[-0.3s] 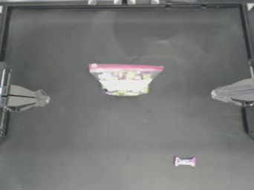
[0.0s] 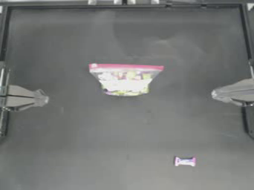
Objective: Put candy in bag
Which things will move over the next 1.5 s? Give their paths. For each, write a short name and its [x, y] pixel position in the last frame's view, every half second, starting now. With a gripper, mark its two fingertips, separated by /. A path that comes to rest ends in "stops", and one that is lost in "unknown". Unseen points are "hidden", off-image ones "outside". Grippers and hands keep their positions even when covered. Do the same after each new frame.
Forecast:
left gripper: [48, 99]/[48, 101] [49, 100]/[49, 103] [51, 86]/[47, 117] [52, 88]/[48, 119]
right gripper: [212, 93]/[213, 96] [213, 93]/[213, 97] [211, 79]/[215, 114] [209, 70]/[212, 104]

